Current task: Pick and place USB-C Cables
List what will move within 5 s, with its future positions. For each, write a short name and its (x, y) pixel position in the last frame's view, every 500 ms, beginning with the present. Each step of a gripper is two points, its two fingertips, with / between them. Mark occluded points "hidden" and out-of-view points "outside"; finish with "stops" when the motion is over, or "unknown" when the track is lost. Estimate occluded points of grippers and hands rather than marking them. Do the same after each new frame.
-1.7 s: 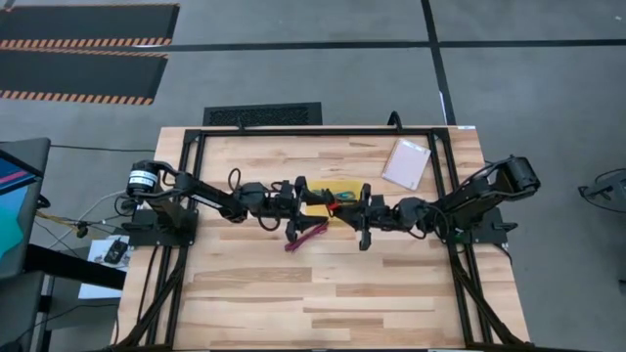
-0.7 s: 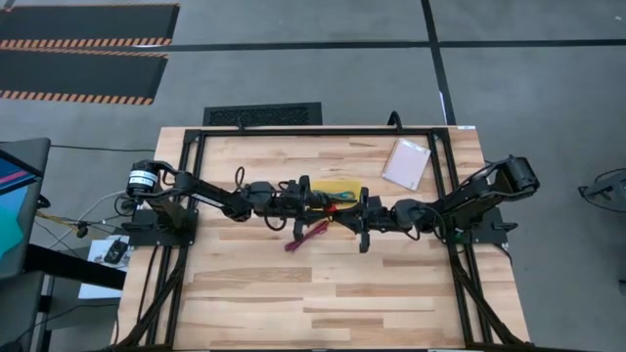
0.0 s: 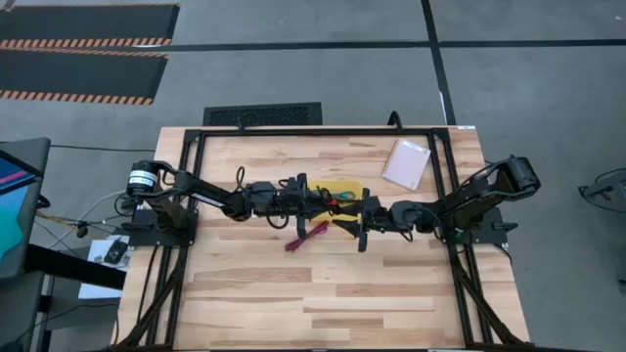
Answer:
black cable with red strap: (329, 200) (332, 194) (335, 187) (337, 189) (338, 193) (336, 194) stops
robot's left gripper: (334, 201)/(334, 203) (325, 184)/(325, 186) (331, 185)/(332, 187) (331, 196)/(331, 197) (326, 192)/(327, 194) (326, 193)/(327, 196) (327, 190)/(331, 203) (333, 195)/(335, 210) (293, 215)/(298, 230) (294, 219)/(300, 232) (301, 228)/(307, 240)
robot's right gripper: (332, 220)/(333, 211) (348, 221)/(350, 209) (367, 245)/(368, 234) (369, 254)/(369, 245) stops

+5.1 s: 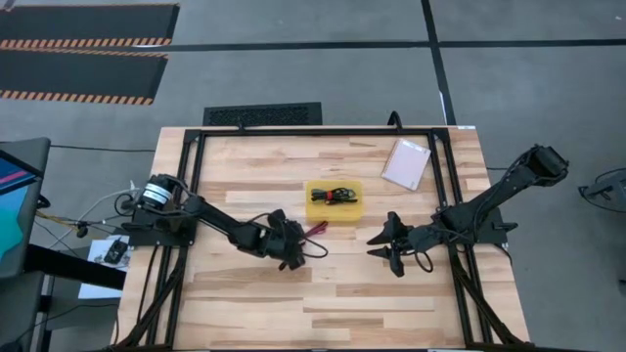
red bundled cable: (307, 236) (326, 274) (324, 277) (324, 278) (321, 279) (329, 262) (343, 233) (360, 224) (347, 226) (335, 230) (330, 231)
robot's left gripper: (300, 229)/(305, 241) (329, 261)/(328, 274) (337, 253)/(335, 265) (325, 239)/(324, 254) (322, 238)/(323, 254) (320, 234)/(322, 250) (303, 227)/(303, 246) (292, 214)/(291, 231) (320, 216)/(318, 231) (339, 223)/(337, 239) (342, 228)/(341, 241)
robot's right gripper: (367, 253)/(367, 244) (366, 253)/(366, 244) (352, 270)/(352, 261) (337, 284)/(336, 274) (336, 283)/(335, 275) (339, 277)/(339, 276) (360, 238)/(360, 237) (366, 230)/(366, 229) (351, 232)/(351, 230) (342, 236)/(342, 234) (336, 241)/(335, 238)

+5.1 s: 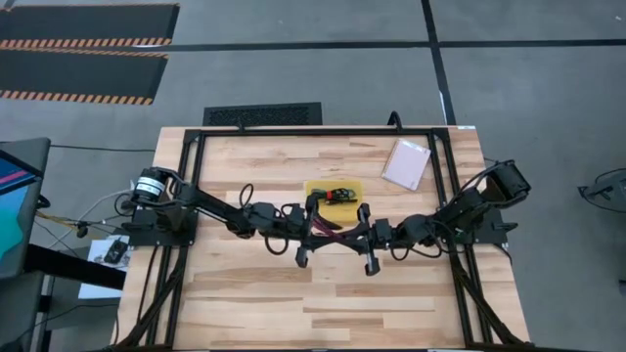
red bundled cable: (330, 231) (323, 220) (313, 202) (311, 190) (310, 187) (310, 187) (312, 185) (321, 186) (335, 195) (334, 204) (334, 211)
robot's left gripper: (342, 229)/(341, 239) (340, 226)/(340, 227) (322, 204)/(322, 204) (318, 194)/(318, 194) (318, 191)/(318, 191) (318, 191)/(318, 191) (318, 191)/(318, 191) (330, 192)/(330, 192) (332, 197)/(332, 197) (327, 201)/(329, 211) (317, 168)/(323, 185)
robot's right gripper: (336, 240)/(335, 238) (336, 239)/(336, 232) (355, 221)/(357, 210) (370, 209)/(373, 204) (373, 201)/(378, 198) (369, 192)/(373, 189) (365, 190)/(370, 187) (378, 178)/(381, 175) (381, 186)/(383, 182) (382, 185)/(384, 181) (395, 181)/(396, 176)

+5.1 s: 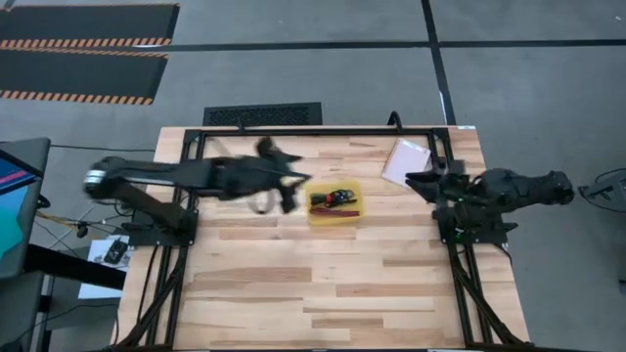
robot's left gripper: (305, 160)/(312, 177) (249, 172)/(253, 187) (244, 195)/(243, 207) (243, 202)/(244, 212) stops
robot's right gripper: (403, 181)/(404, 175) (409, 190)/(410, 183) (398, 200)/(398, 194) stops

